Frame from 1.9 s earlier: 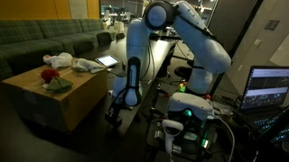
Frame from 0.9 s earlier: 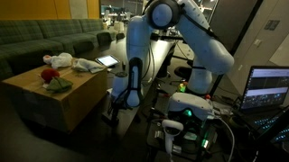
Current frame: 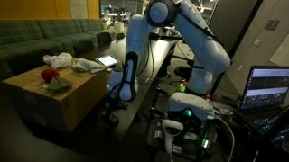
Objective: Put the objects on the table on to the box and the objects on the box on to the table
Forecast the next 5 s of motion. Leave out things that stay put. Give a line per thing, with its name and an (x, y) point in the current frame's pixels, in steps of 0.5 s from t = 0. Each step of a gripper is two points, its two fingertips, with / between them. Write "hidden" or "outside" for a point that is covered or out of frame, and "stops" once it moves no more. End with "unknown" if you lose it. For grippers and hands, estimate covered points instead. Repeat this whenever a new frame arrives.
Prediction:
black rectangular case: (110, 119) (110, 119) (110, 119) (110, 119) (112, 116) (117, 106) (118, 90) (106, 73) (89, 68) (76, 70) (71, 74)
gripper: (114, 111)/(108, 119) (114, 113)/(108, 120) (115, 115)/(110, 122) (114, 116)/(110, 121) (114, 114)/(111, 119) (121, 107)/(118, 112) (121, 90)/(119, 94) (110, 72)/(107, 76) (92, 66)/(89, 70) (79, 71)/(76, 74) (75, 73)/(72, 77)

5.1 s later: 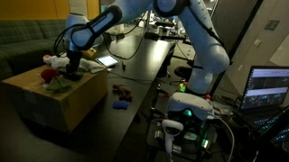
gripper: (75, 73)/(72, 77) (72, 68)/(66, 74) (64, 61)/(58, 68) (51, 60)/(43, 66) (50, 65)/(42, 72) (53, 73)/(46, 80) (51, 73)/(46, 80) (51, 71)/(47, 81) (52, 72)/(50, 80) (51, 74)/(50, 77) (50, 76)/(50, 77)

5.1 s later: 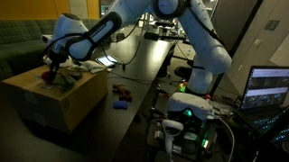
red plush radish with green leaves: (57, 80) (70, 78) (93, 90) (107, 103) (107, 115) (105, 125) (105, 128) stops
gripper: (51, 76)/(51, 77) (64, 75)/(64, 76) (88, 85)/(88, 87) (105, 100)/(106, 101) (104, 112)/(104, 113) (102, 116)/(101, 120) (102, 110)/(100, 119) (109, 95)/(108, 102) (118, 73)/(116, 78) (132, 59)/(129, 63) (141, 53)/(137, 56)

